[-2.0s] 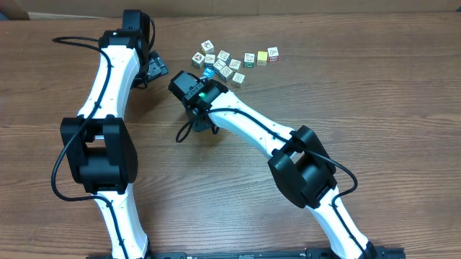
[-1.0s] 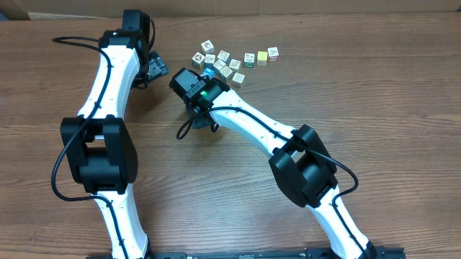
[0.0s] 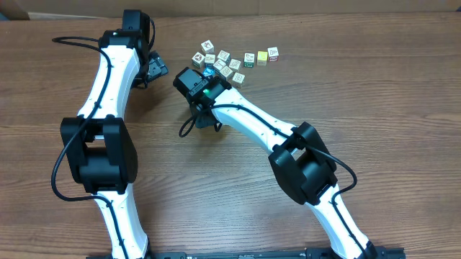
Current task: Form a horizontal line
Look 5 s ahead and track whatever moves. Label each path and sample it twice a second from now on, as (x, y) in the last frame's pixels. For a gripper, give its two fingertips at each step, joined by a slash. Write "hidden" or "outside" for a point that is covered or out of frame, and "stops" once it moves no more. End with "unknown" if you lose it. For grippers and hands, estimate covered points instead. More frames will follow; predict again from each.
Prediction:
robot's right gripper: (214, 116)/(214, 116) (210, 114)/(210, 114) (219, 92)/(219, 92) (257, 83)/(258, 83) (259, 75)/(262, 75) (250, 59)/(258, 60) (240, 61)/(260, 65) (238, 65)/(255, 69) (241, 61)/(258, 64) (250, 54)/(268, 58) (241, 66)/(259, 70)

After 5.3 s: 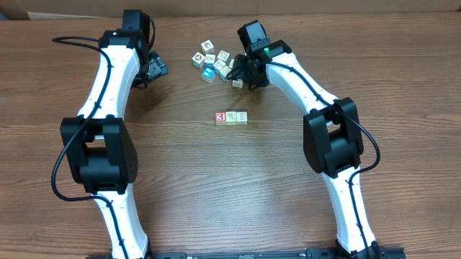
cream wooden picture block: (238, 81) (239, 81) (240, 81) (240, 82) (237, 83) (237, 83) hidden hidden (247, 91) (255, 97) (259, 103)
robot's right gripper: (236, 74)/(253, 78) (237, 82)/(254, 85) (238, 78)/(254, 81) (234, 79)/(248, 79) (230, 81)/(244, 80) (232, 81)/(243, 80) (233, 82)/(242, 81) (238, 84)/(245, 84) (244, 89)/(250, 89) (256, 96)/(262, 97) (258, 106)/(265, 106)

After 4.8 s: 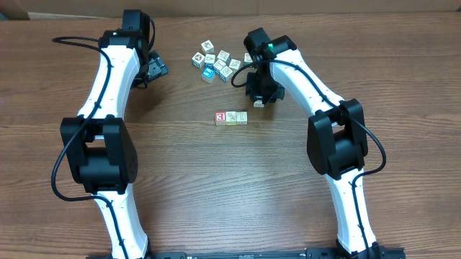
cream wooden picture block: (259, 101) (260, 106) (260, 106) (258, 105) (258, 104) (258, 104) (259, 106) (260, 110) (261, 113) stops
robot's right gripper: (258, 101)/(264, 102) (258, 105)/(264, 106) (257, 105)/(264, 106) (255, 103)/(263, 104) (254, 104)/(264, 105) (255, 104)/(264, 104) (257, 106)/(264, 107) (260, 113)/(268, 114) (258, 113)/(265, 113) (257, 114)/(266, 115) (252, 111)/(267, 112)

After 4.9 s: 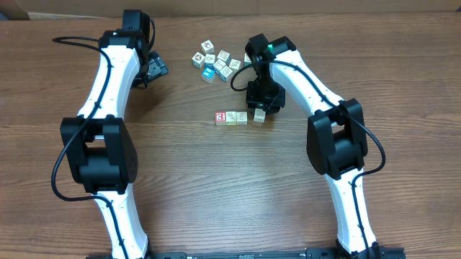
robot's right gripper: (253, 111)/(266, 113) (244, 104)/(274, 107) (249, 99)/(280, 105) (278, 103)/(281, 104) (281, 112)/(283, 112) (272, 115)/(274, 115) (268, 116)/(269, 117) (267, 117)/(269, 117) (267, 119)/(268, 119) (264, 118)/(266, 117) (264, 114)/(265, 113)

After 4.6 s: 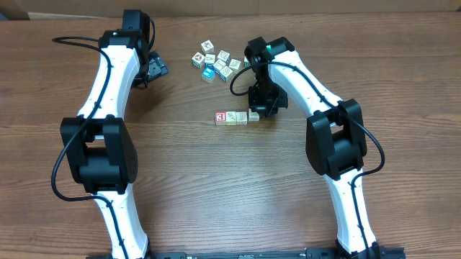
robot's right gripper: (263, 116)/(265, 116) (264, 112)/(265, 112) (259, 103)/(261, 103) (258, 103)/(259, 103) (258, 106)/(260, 106) (257, 105)/(259, 105) (258, 105)/(259, 105) (255, 107)/(256, 107) (255, 108)/(256, 108) (256, 103)/(257, 103) (257, 107)/(258, 107)

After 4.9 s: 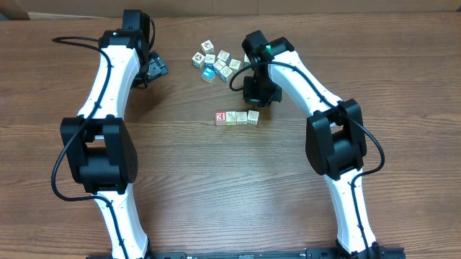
robot's right gripper: (256, 105)/(257, 105) (256, 108)/(257, 108) (256, 110)/(257, 110) (254, 105)/(255, 105) (265, 103)/(266, 103) (271, 113)/(272, 113) (266, 114)/(267, 114) stops

